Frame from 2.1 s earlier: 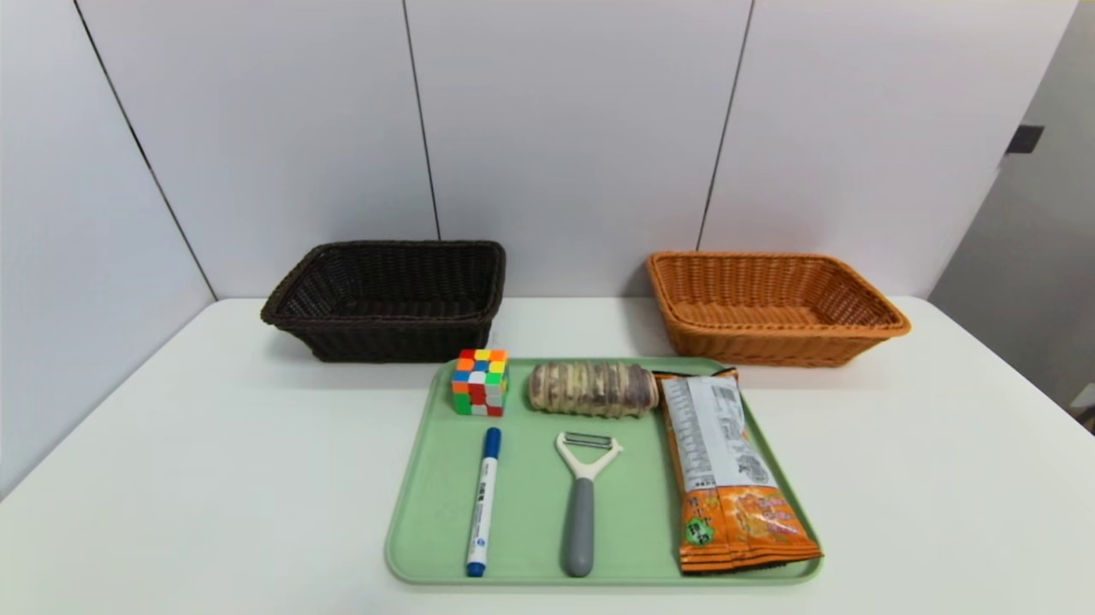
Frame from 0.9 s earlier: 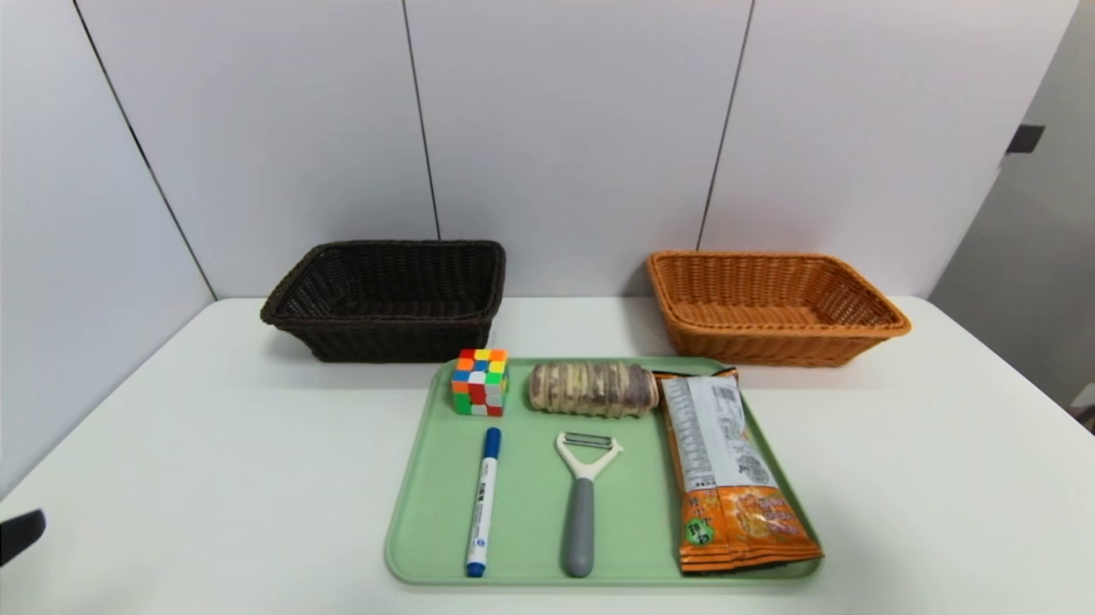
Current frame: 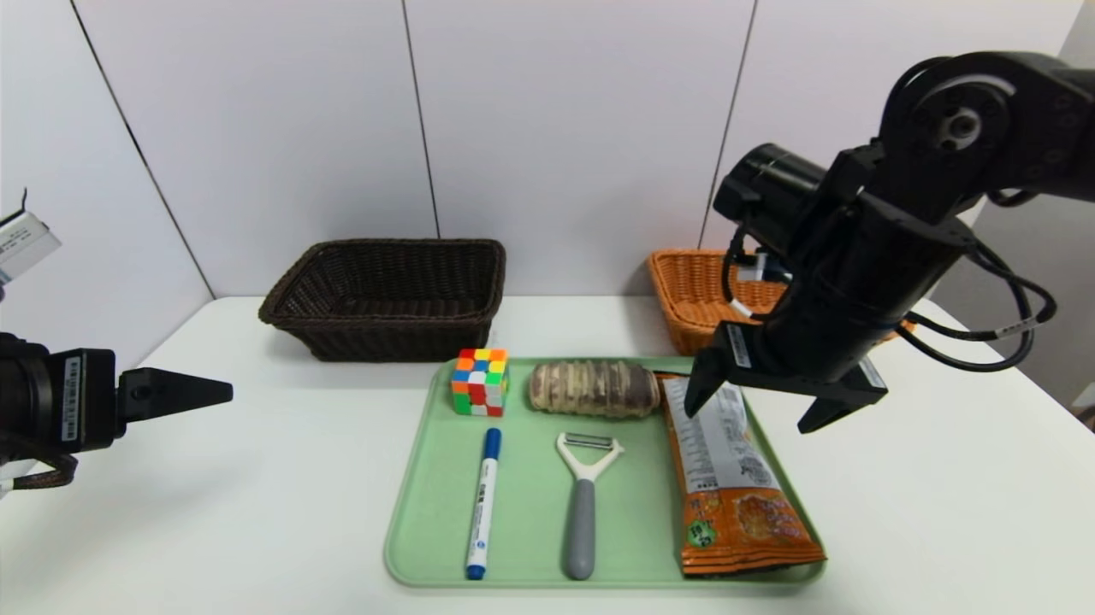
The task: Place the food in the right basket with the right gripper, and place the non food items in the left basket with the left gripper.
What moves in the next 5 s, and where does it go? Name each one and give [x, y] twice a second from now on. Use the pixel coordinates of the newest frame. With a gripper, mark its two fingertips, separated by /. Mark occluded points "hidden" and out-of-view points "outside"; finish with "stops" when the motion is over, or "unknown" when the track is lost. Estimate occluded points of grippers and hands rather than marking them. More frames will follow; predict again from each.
orange snack bag: [732, 472] [732, 472] [733, 472] [736, 471] [748, 473] [756, 429] [714, 278] [755, 218] [770, 242] [741, 283] [743, 296]
robot's left gripper: [122, 408]/[226, 389] [148, 377]/[247, 358] [154, 379]/[252, 361] [152, 383]/[251, 366] [153, 384]/[251, 366] [158, 384]/[256, 367] [171, 391]/[268, 370] [175, 393]/[271, 372] [176, 394]/[271, 371] [178, 401]/[274, 378] [177, 405]/[273, 381]
robot's right gripper: [699, 412]/[803, 424] [685, 442]/[782, 446] [676, 456]/[770, 457] [691, 462]/[745, 463] [717, 462]/[735, 462] [737, 457]/[758, 460] [689, 232]/[702, 247] [746, 191]/[751, 206] [766, 230]/[770, 243] [760, 242]/[768, 272] [754, 231]/[770, 284]

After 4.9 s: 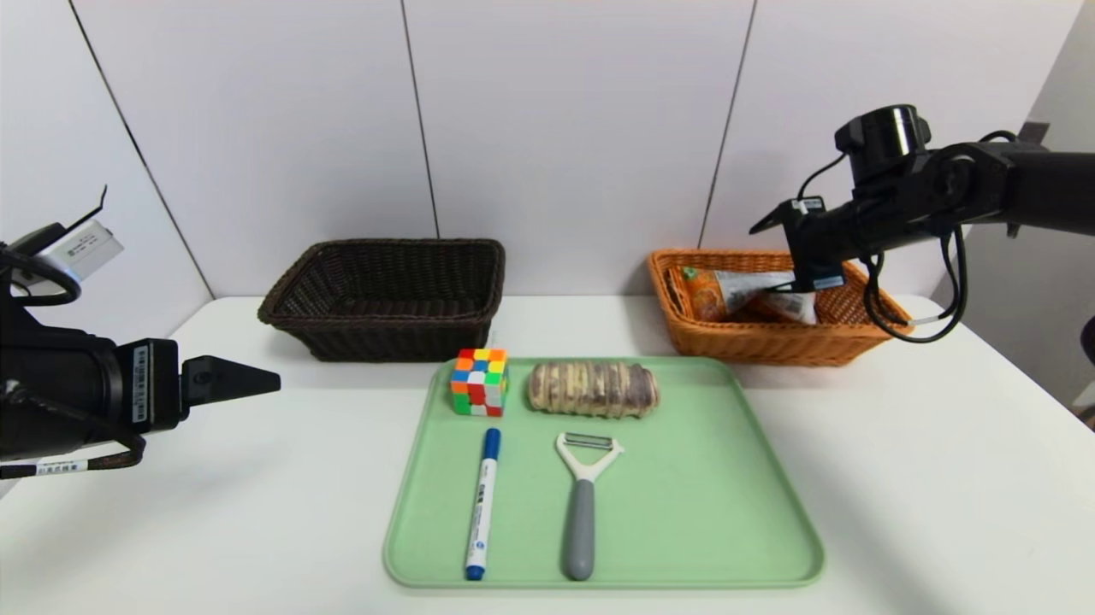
robot's left gripper: [178, 404]/[273, 380] [176, 405]/[272, 381] [171, 415]/[268, 392] [165, 416]/[262, 391] [167, 420]/[264, 396] [170, 424]/[266, 401] [174, 425]/[270, 402] [181, 429]/[276, 404] [186, 430]/[281, 405] stops
robot's right gripper: [756, 234]/[770, 285] [725, 179]/[749, 257] [620, 219]/[671, 319] [591, 278]/[651, 359] [583, 341]/[651, 399] [578, 350]/[642, 405] [581, 361]/[645, 413] [583, 365]/[646, 416] [583, 368]/[646, 419] [600, 383]/[629, 406] [611, 388]/[615, 391]

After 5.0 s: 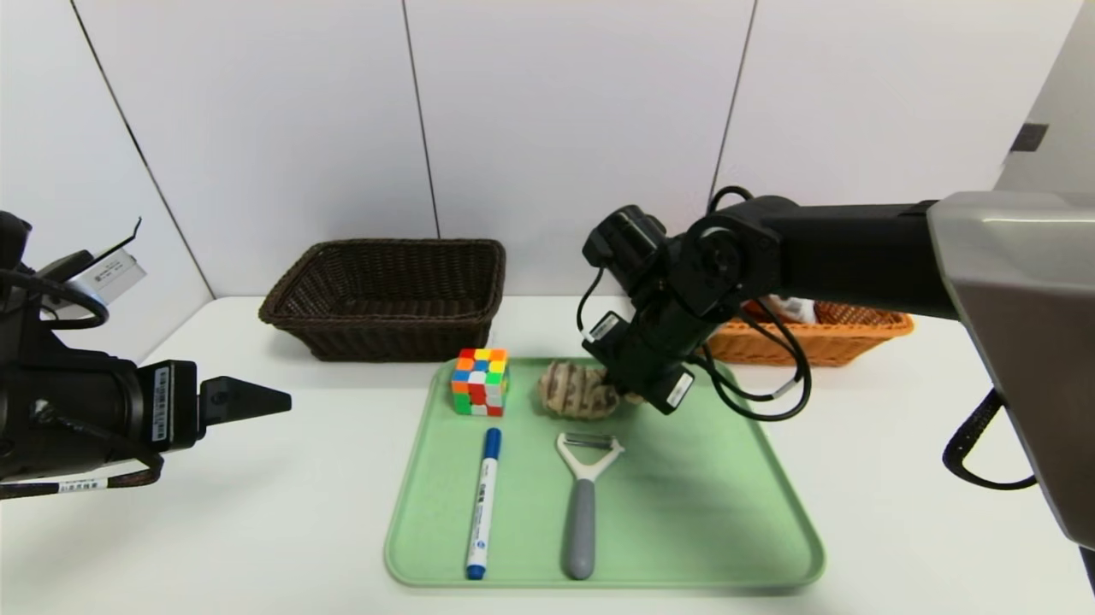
ridged bread roll: [599, 386] [649, 324] [699, 262] [740, 219] [745, 256] [752, 286] [765, 299] [769, 307] [755, 314] hidden hidden
robot's left gripper: [190, 425]/[284, 401] [192, 426]/[286, 402] [192, 425]/[286, 401] [192, 427]/[286, 403] [188, 425]/[282, 400] [184, 424]/[279, 398] [178, 422]/[274, 396] [166, 410]/[262, 383] [161, 425]/[259, 402] [131, 445]/[230, 424] [118, 445]/[218, 427]
robot's right gripper: [611, 388]/[615, 391] [595, 322]/[599, 325] [666, 220]/[670, 224] [760, 219]/[764, 222] [766, 261]/[769, 264] [752, 258]/[781, 283] [752, 249]/[801, 289] [760, 239]/[826, 282] [735, 260]/[826, 305] [662, 366]/[779, 403] [643, 406]/[765, 434]

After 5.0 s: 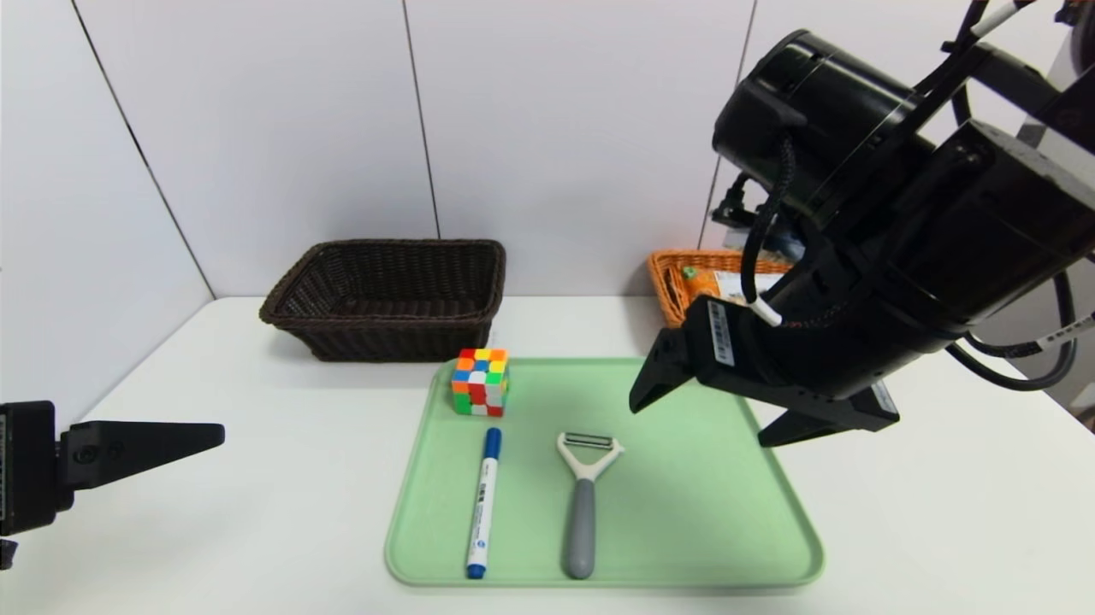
grey and white peeler: [583, 501] [583, 501] [583, 501] [583, 501] [583, 501] [583, 501] [590, 500] [603, 499] [585, 437] [500, 265] [464, 178]
robot's left gripper: [118, 445]/[218, 427] [92, 481]/[193, 467] [83, 491]/[183, 478] [82, 493]/[182, 481] [82, 495]/[182, 483] [81, 496]/[182, 484] [79, 493]/[179, 481] [71, 500]/[171, 489] [64, 509]/[166, 499] [78, 507]/[179, 496] [87, 508]/[190, 496]
robot's right gripper: [643, 406]/[765, 434] [595, 480]/[715, 485] [578, 511]/[689, 494] [554, 506]/[658, 493] [551, 517]/[650, 510] [554, 517]/[653, 511] [566, 518]/[644, 513] [598, 515]/[612, 515] [594, 477]/[609, 477] [502, 298]/[516, 299] [460, 198]/[472, 198]

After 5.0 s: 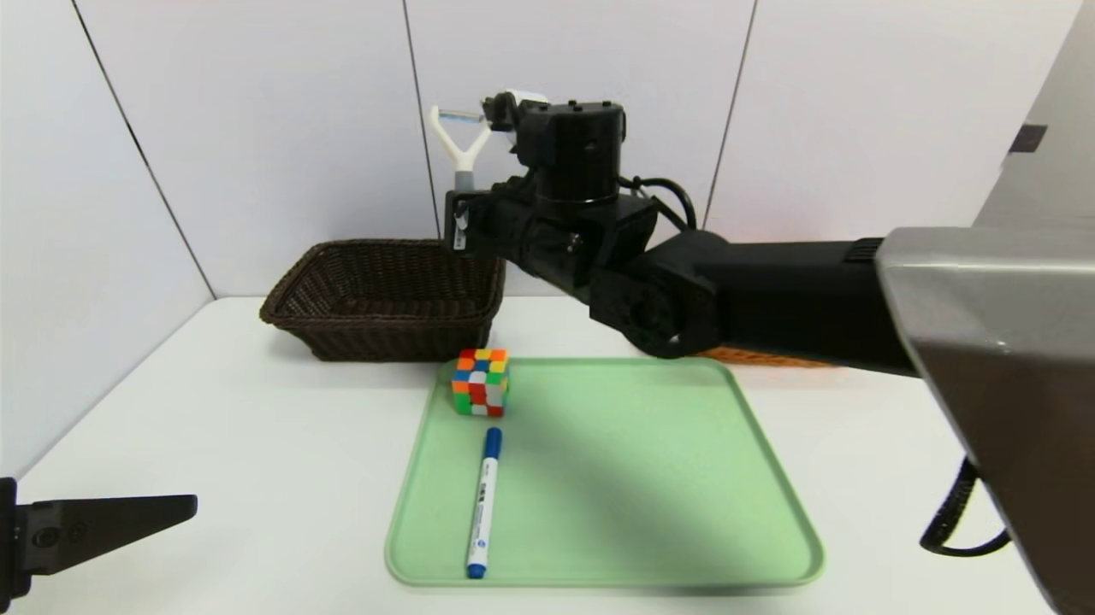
grey and white peeler: [464, 178] [462, 221] [461, 244] [459, 269] [432, 307] [416, 323] stops
robot's left gripper: [87, 508]/[190, 496] [84, 521]/[187, 510] [87, 515]/[191, 504] [95, 508]/[197, 497] [98, 508]/[201, 497] [121, 399]/[220, 377] [247, 320]/[347, 295] [354, 365]/[444, 353] [380, 393]/[466, 386] [409, 406]/[497, 404] [430, 406]/[518, 405]
robot's right gripper: [460, 198]/[472, 198] [457, 229]/[467, 228] [455, 258]/[464, 257] [455, 260]/[465, 259] [438, 258]/[482, 251] [457, 192]/[524, 189] [577, 204]/[671, 206] [713, 265]/[822, 259] [903, 314]/[1031, 319] [960, 347]/[1093, 354] [982, 376]/outside

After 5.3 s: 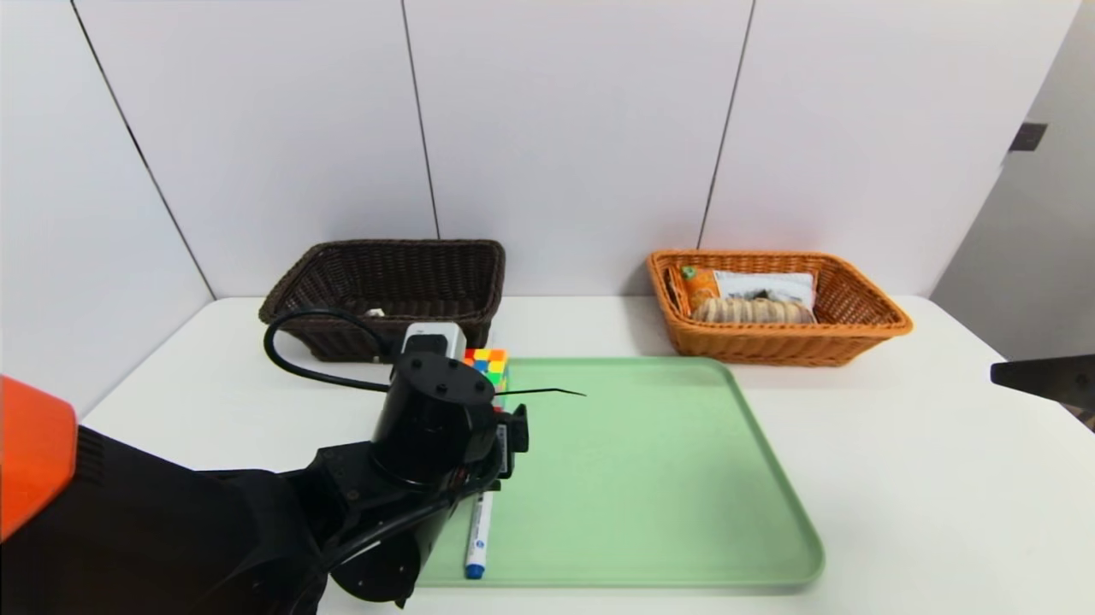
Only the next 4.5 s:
Rubik's cube: [479, 383] [479, 383] [479, 383] [479, 383] [479, 383] [485, 375] [486, 364] [484, 376] [481, 391] [445, 306]
robot's left gripper: [432, 406]/[520, 407] [445, 397]/[530, 401] [439, 392]/[521, 395] [449, 378]/[527, 380] [453, 379]/[525, 381] [470, 384]/[512, 385] [472, 367]/[514, 368] [467, 359]/[511, 361] [458, 388]/[505, 392] [408, 290]/[456, 280]
robot's right gripper: [998, 377]/outside [1015, 380]/outside [1018, 383]/outside [1016, 387]/outside [1016, 389]/outside [1019, 389]/outside [1023, 398]/outside [1032, 405]/outside [1040, 413]/outside [1043, 416]/outside

